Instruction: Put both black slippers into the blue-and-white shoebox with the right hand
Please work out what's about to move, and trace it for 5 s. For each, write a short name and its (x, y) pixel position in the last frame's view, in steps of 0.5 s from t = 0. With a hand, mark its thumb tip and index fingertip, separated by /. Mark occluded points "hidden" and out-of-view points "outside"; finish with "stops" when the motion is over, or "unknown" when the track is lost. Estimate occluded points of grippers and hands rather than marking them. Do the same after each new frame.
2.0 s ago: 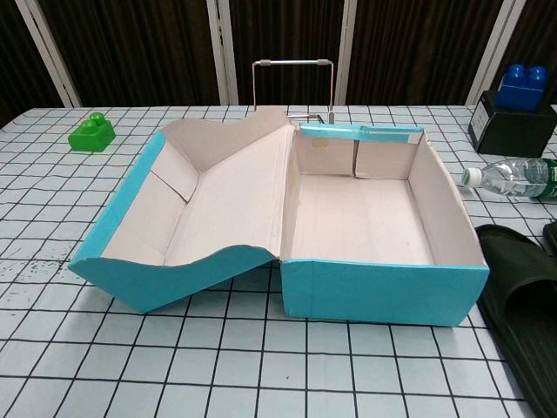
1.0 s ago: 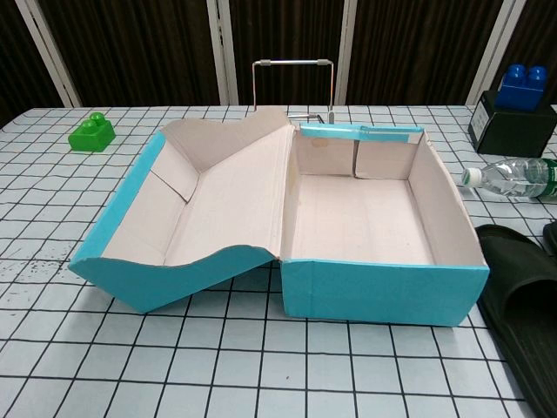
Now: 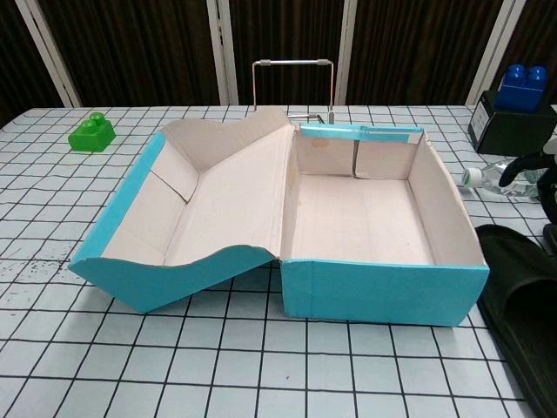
black slipper: (531, 313) (531, 313) (531, 313) (530, 312) (526, 308) (526, 305) (526, 305) (526, 305) (525, 305) (524, 306) (524, 288)
right robot hand: (555, 253)/(502, 184) (555, 260)/(504, 187) (555, 274)/(511, 204) (555, 284)/(504, 213) (554, 286)/(493, 212) (555, 273)/(500, 197) (555, 258)/(504, 180) (549, 271)/(497, 193) (532, 281)/(483, 204) (523, 284)/(486, 220) (525, 266)/(495, 208)

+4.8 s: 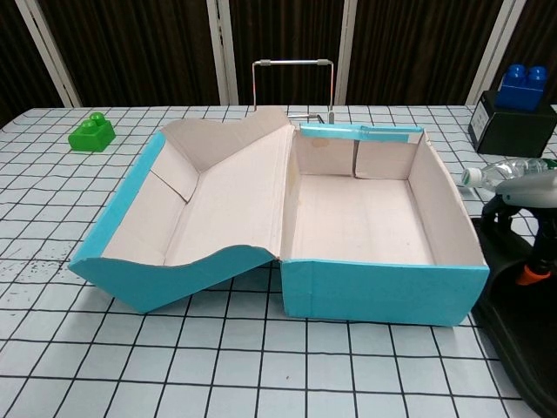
black slipper: (523, 306) (525, 268) (532, 198) (490, 127) (412, 93) (371, 115) (362, 158) (345, 187) (334, 208) (324, 220) (315, 227)
blue-and-white shoebox: (283, 219) (283, 219) (283, 219) (283, 219) (283, 219) (283, 219) (283, 219) (282, 225) (281, 232) (272, 238) (261, 242)
right robot hand: (517, 282)/(486, 225) (535, 248)/(505, 188) (552, 176)/(523, 126) (500, 92)/(489, 43) (421, 59)/(430, 8) (382, 84)/(391, 28) (371, 133)/(376, 77) (352, 165)/(355, 109) (340, 192)/(339, 136) (328, 209)/(325, 154) (317, 219)/(314, 165)

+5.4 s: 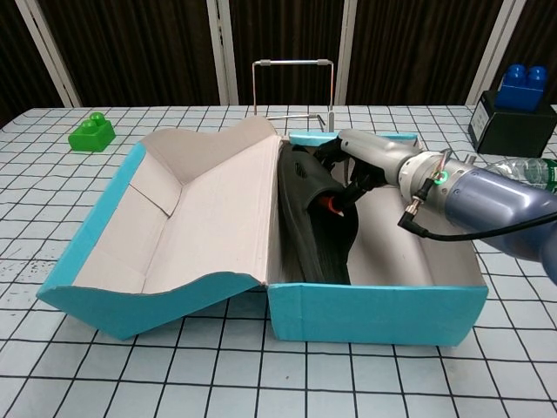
black slipper: (317, 221) (322, 225) (322, 225) (332, 230) (348, 239) stops
right robot hand: (320, 201)/(315, 159) (326, 220)/(319, 162) (332, 219)/(312, 155) (348, 196)/(323, 132) (389, 167)/(358, 101) (426, 145)/(391, 77) outside outside outside outside outside

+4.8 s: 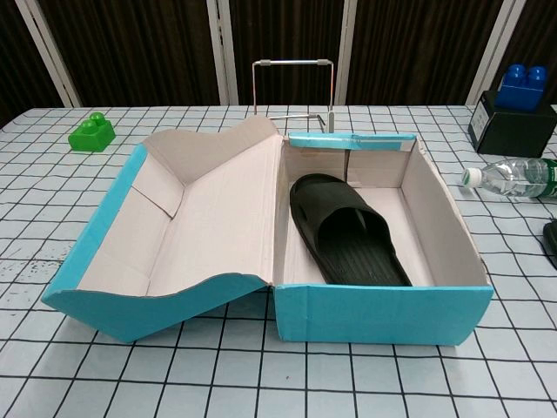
black slipper: (552, 242) (550, 246) (544, 245) (546, 168) (523, 80) (464, 110) (412, 145) (445, 126) (455, 132) (441, 148) (430, 167)
blue-and-white shoebox: (270, 238) (270, 238) (270, 238) (270, 238) (270, 238) (270, 238) (270, 238) (270, 238) (270, 238) (270, 238) (259, 241)
right robot hand: outside outside outside outside outside (507, 122)/(482, 56) (446, 155)/(432, 91) (468, 135)/(471, 78) (469, 137)/(492, 91) (452, 154)/(480, 108) (443, 173)/(465, 124)

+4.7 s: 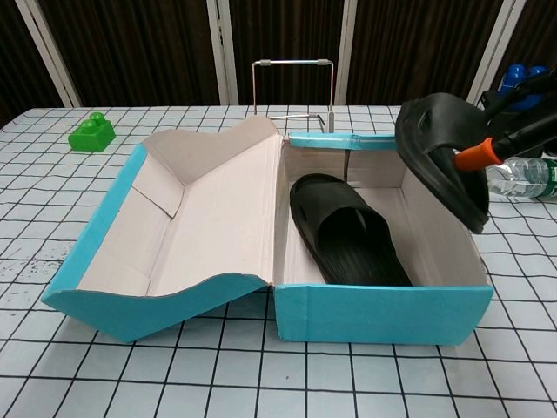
black slipper: (348, 239) (335, 245) (323, 249) stops
black slipper: (443, 157) (421, 173) (419, 184) (415, 175) (416, 149) (400, 147) (389, 165) (392, 181) (397, 195) (397, 203) (391, 193)
blue-and-white shoebox: (270, 238) (252, 243) (237, 247) (231, 248) stops
right robot hand: (454, 162)/(483, 116) (435, 181)/(453, 130) (435, 194)/(452, 141) (431, 183)/(449, 133) (435, 156)/(454, 109) (421, 151)/(438, 109) (413, 163)/(420, 126) (413, 180)/(423, 142) (416, 198)/(429, 157) (418, 208)/(429, 162) (408, 195)/(422, 153)

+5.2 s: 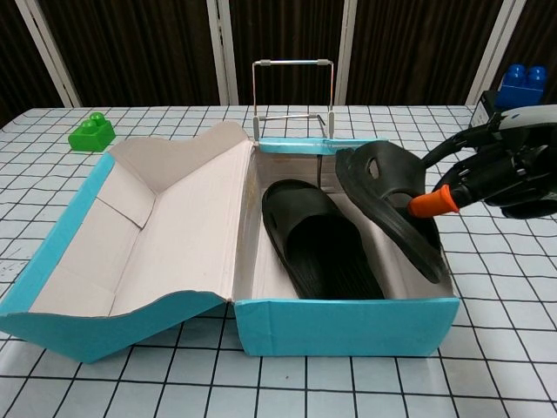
black slipper: (392, 206) (387, 221) (387, 225) (380, 235) (378, 233) (379, 234) (382, 229) (385, 229) stops
blue-and-white shoebox: (232, 248) (233, 248) (237, 248) (240, 247) (245, 245) (244, 246) (243, 250) (244, 253) stops
right robot hand: (409, 207)/(422, 165) (404, 226)/(417, 178) (408, 235)/(421, 189) (400, 253)/(412, 201) (396, 263)/(408, 206) (398, 269)/(407, 207) (400, 249)/(404, 184) (403, 239)/(402, 171) (419, 215)/(418, 149) (476, 162)/(473, 104) (530, 145)/(520, 91)

